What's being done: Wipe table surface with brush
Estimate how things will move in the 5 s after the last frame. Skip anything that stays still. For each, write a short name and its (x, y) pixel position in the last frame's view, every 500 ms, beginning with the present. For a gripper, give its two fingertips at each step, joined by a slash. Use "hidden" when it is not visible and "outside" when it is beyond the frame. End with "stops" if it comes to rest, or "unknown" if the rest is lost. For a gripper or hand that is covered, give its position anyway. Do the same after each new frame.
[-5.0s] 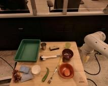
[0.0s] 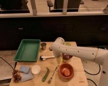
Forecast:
robot gripper: (59, 65)/(59, 59) (58, 65)/(59, 59) (58, 65)/(58, 59) (57, 64)/(58, 58) (57, 64)/(58, 58) (57, 64)/(57, 58) (56, 64)/(57, 58) (56, 63)/(57, 57) (55, 63)/(56, 57) (55, 63)/(56, 57) (55, 63)/(56, 56)

